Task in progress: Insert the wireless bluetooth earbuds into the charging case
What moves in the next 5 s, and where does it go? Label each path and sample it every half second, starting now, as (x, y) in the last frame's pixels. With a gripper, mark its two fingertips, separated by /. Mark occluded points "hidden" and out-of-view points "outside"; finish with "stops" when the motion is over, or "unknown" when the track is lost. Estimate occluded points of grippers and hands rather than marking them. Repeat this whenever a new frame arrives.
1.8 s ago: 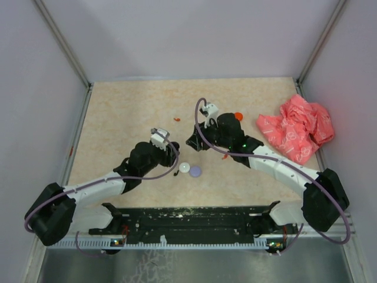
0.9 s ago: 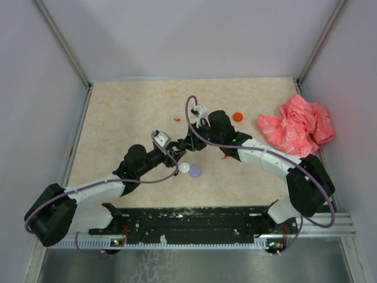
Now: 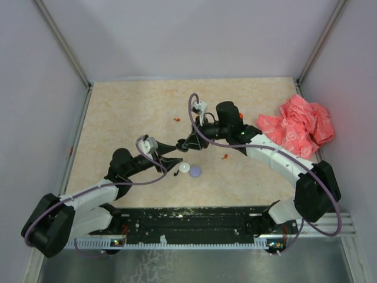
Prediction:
black charging case: (182, 146) (181, 150) (181, 155) (181, 158) (169, 146) (148, 145) (143, 145) (141, 146) (143, 145) (149, 145) (158, 147)
robot's left gripper: (177, 148)/(182, 158) (179, 152)/(182, 163) (181, 156)/(182, 164) (182, 160)/(182, 164) (170, 149)/(172, 152) (148, 148)/(151, 148) (141, 149)/(144, 149) (141, 149)/(144, 149) (143, 149)/(146, 149) (150, 149)/(153, 150) (163, 151)/(165, 154)
robot's right gripper: (183, 145)/(184, 143) (182, 150)/(182, 147) (181, 156)/(181, 153) (181, 159)/(181, 152) (178, 150)/(182, 140) (168, 171)/(171, 164) (172, 178)/(175, 172) (173, 177)/(175, 173) (174, 175)/(175, 173) (170, 156)/(172, 154) (169, 145)/(171, 143)

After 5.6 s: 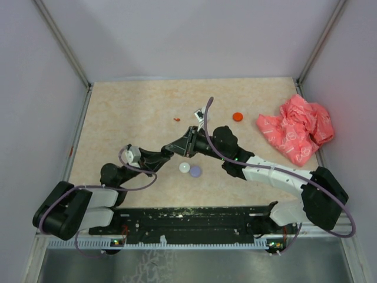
black charging case: (167, 151) (166, 150) (166, 149) (165, 147) (164, 145) (163, 143) stops
robot's left gripper: (168, 153)/(170, 156) (168, 152)/(169, 155) (167, 151)/(169, 154) (166, 148)/(168, 152) (165, 146)/(167, 149) (164, 145)/(166, 149) (163, 144)/(166, 147) (160, 145)/(162, 147) stops
robot's right gripper: (167, 146)/(168, 145) (167, 147)/(169, 146) (167, 146)/(168, 146) (166, 146)/(167, 146) (167, 143)/(168, 144) (166, 140)/(168, 140) (169, 141)/(174, 142) (182, 135)/(192, 134) (206, 138)/(216, 136) (210, 143)/(219, 141) (204, 144)/(213, 143)

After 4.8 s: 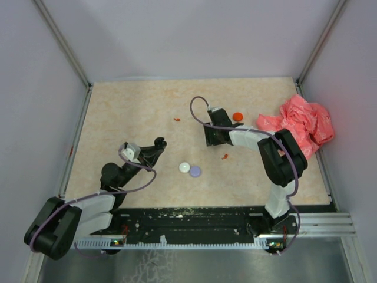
robot's right gripper: (207, 143)/(216, 141) (199, 144)/(207, 142) (202, 142)/(208, 140) (204, 139)/(209, 138) (203, 142)/(207, 140) (204, 142)/(205, 141) (197, 136)/(199, 135) (179, 127)/(181, 126) (165, 135)/(167, 133) (160, 134)/(162, 133) (159, 138)/(161, 136)

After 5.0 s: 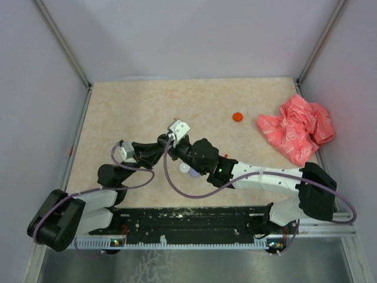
robot's left gripper: (165, 143)/(167, 146) (164, 142)/(166, 146) (162, 141)/(164, 144) (161, 141)/(163, 144) (161, 141)/(163, 144) (161, 140)/(163, 143) (161, 141)/(164, 144) (162, 142)/(164, 145) (162, 142)/(165, 145) (164, 144)/(166, 147) (169, 150)/(171, 154)
robot's right gripper: (159, 138)/(161, 136) (158, 137)/(160, 135) (158, 137)/(159, 136) (158, 138)/(159, 137) (158, 142)/(160, 140) (154, 145)/(161, 138) (153, 143)/(163, 134) (159, 147)/(168, 140) (153, 152)/(161, 144) (153, 151)/(162, 143) (170, 135)/(180, 126)

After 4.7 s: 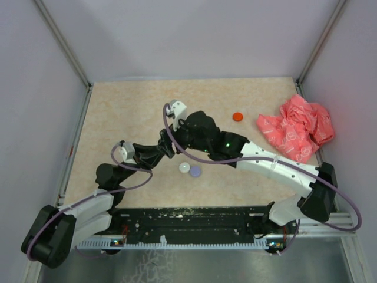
black charging case: hidden hidden hidden (175, 159) (175, 168) (176, 178) stops
robot's left gripper: (165, 146)/(167, 149) (170, 152)/(172, 156) (172, 153)/(173, 157) (174, 156)/(175, 159) (170, 173)/(172, 173) (174, 181)/(177, 180) (163, 174)/(174, 172) (150, 163)/(166, 161) (152, 160)/(168, 160) (155, 160)/(170, 160) (160, 155)/(173, 157)
robot's right gripper: (158, 146)/(168, 135) (168, 144)/(175, 134) (167, 157)/(170, 149) (175, 153)/(180, 143) (195, 149)/(206, 141) (202, 147)/(214, 139) (210, 134)/(226, 128) (230, 116)/(246, 116) (229, 115)/(241, 114) (231, 117)/(240, 117) (226, 128)/(235, 126)

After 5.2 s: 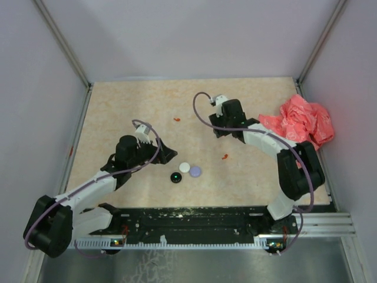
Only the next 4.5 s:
robot's left gripper: (164, 150)/(176, 152) (168, 149)/(178, 151) (176, 153)/(181, 156) (180, 155)/(183, 157) (182, 156)/(183, 157) (178, 156)/(179, 158) (172, 153)/(173, 157) (173, 155)/(174, 158) (174, 159)/(175, 163) (170, 153)/(171, 156)
robot's right gripper: (215, 131)/(224, 126) (194, 146)/(199, 136) (187, 158)/(187, 146) (182, 161)/(182, 150) (179, 160)/(178, 147) (181, 156)/(183, 138) (176, 156)/(181, 140) (175, 154)/(180, 139) (177, 151)/(183, 136) (186, 144)/(199, 131)

